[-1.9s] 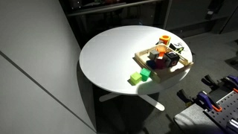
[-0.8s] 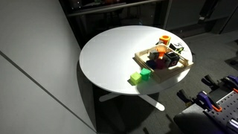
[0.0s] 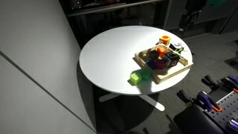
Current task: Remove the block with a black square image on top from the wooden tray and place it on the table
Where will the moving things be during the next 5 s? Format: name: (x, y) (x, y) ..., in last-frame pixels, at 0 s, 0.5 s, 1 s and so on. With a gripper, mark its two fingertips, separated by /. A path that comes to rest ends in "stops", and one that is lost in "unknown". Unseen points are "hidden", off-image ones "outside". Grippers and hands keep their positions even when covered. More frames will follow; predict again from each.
black robot gripper: (180, 35)/(190, 30) (175, 43)/(185, 38) (172, 49)/(183, 44) (169, 52)/(181, 46) (168, 55)/(180, 49) (166, 56)/(179, 49) (165, 55)/(177, 49) (164, 56)/(176, 49) (161, 58)/(173, 51) (160, 59)/(173, 53) (164, 60)/(174, 54)

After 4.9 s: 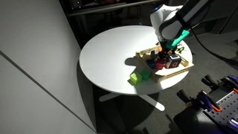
black block with square image and red letter D: (173, 61) (175, 60) (175, 53) (179, 46) (179, 38) (176, 34) (172, 38) (168, 38) (167, 39) stops
black robot gripper: (163, 60)/(174, 54) (168, 58)/(176, 53) (171, 51)/(178, 46) (174, 43)/(181, 40) (174, 36)/(182, 32) (172, 31)/(180, 28) (169, 31)/(181, 31) (164, 30)/(179, 31) (161, 32)/(174, 29) (164, 33)/(176, 29) (167, 39)/(180, 33)

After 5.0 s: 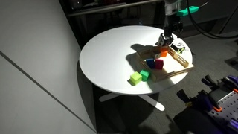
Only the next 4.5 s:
black block with square image and red letter D: (166, 39) (166, 39) (166, 39) (166, 39) (166, 38) (165, 37) (157, 41) (155, 42) stops
black robot gripper: (167, 39)/(180, 33) (164, 41)/(178, 40) (164, 41)/(177, 41) (163, 40)/(177, 39) (162, 38)/(177, 38) (161, 36)/(175, 35) (159, 36)/(172, 34) (160, 38)/(172, 35) (161, 39)/(173, 36) (161, 41)/(173, 37)

